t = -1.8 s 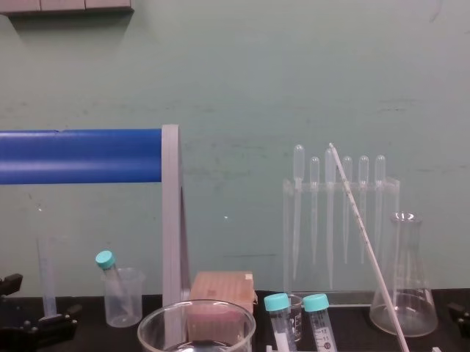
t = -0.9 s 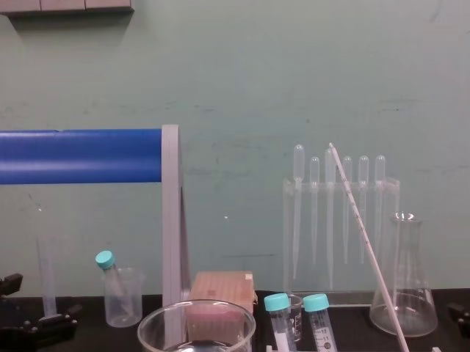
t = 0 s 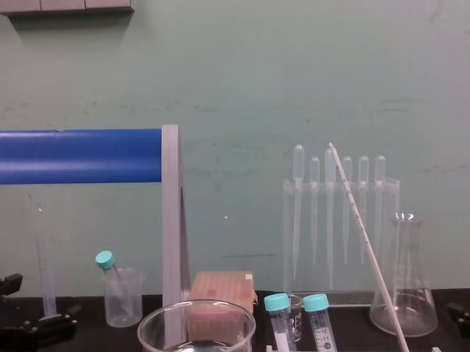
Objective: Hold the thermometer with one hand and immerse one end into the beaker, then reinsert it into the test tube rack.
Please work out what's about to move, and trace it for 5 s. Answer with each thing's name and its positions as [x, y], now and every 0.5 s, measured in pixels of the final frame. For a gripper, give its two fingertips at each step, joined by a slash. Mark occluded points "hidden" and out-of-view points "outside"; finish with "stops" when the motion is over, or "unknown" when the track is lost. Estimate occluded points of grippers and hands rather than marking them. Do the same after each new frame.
glass thermometer: [378, 274] [378, 274] [378, 274] [378, 274] [378, 274] [378, 274] [378, 274] [378, 274] [378, 274] [378, 273] [377, 262]
right gripper: [452, 309]/[469, 292] [463, 238]/[469, 233] [419, 100]/[463, 112] [361, 149]/[409, 155] [315, 190]/[365, 192] [313, 200]/[361, 202] [313, 204]/[361, 205] [312, 208]/[360, 209] [316, 210]/[357, 211] [327, 211]/[349, 211] [336, 199]/[343, 200]

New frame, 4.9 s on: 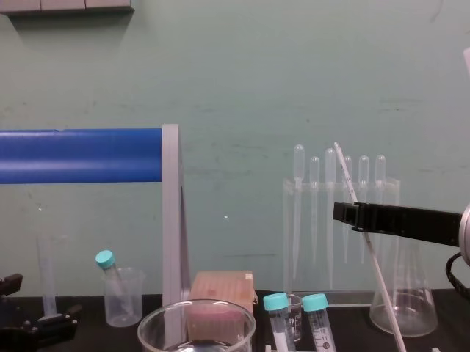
glass thermometer: [378, 273] [374, 220] [370, 167] [336, 123] [257, 117] [205, 149] [192, 184] [186, 211] [188, 218] stops
right gripper: [336, 211]/[342, 211] [339, 152]/[345, 153] [342, 92]/[348, 94] [315, 34]/[321, 37] [235, 4]/[241, 8] [174, 38]/[179, 41] [155, 105]/[161, 106] [149, 136]/[155, 137] [151, 143]/[157, 144] stops

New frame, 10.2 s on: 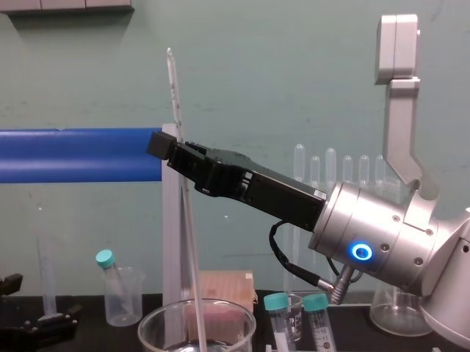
glass thermometer: [188, 218] [188, 218] [188, 218] [188, 215] [189, 187] [200, 100] [341, 86] [417, 132] [422, 174] [411, 199] [407, 221]
right gripper: [151, 143]/[157, 144] [151, 143]/[157, 144] [151, 143]/[157, 144] [151, 140]/[157, 141] [155, 107]/[161, 108] [172, 0]/[178, 0] [325, 0]/[331, 0] [392, 36]/[398, 37] [393, 90]/[399, 91] [380, 121]/[386, 122] [375, 145]/[380, 146]

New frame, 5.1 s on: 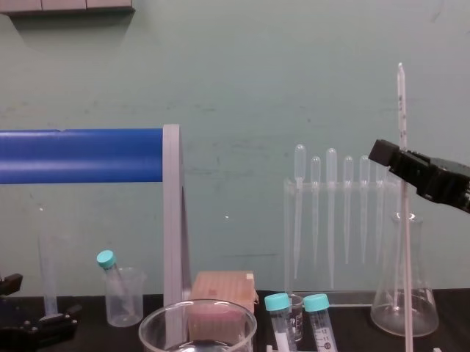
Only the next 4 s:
glass thermometer: [406, 225] [404, 241] [403, 253] [403, 255] [403, 256] [397, 261] [381, 270] [375, 274] [375, 274]
right gripper: [374, 150]/[380, 150] [371, 168]/[377, 169] [368, 183]/[375, 184] [363, 184]/[377, 184] [359, 184]/[379, 183] [355, 184]/[381, 184] [352, 184]/[385, 184] [350, 184]/[386, 185] outside

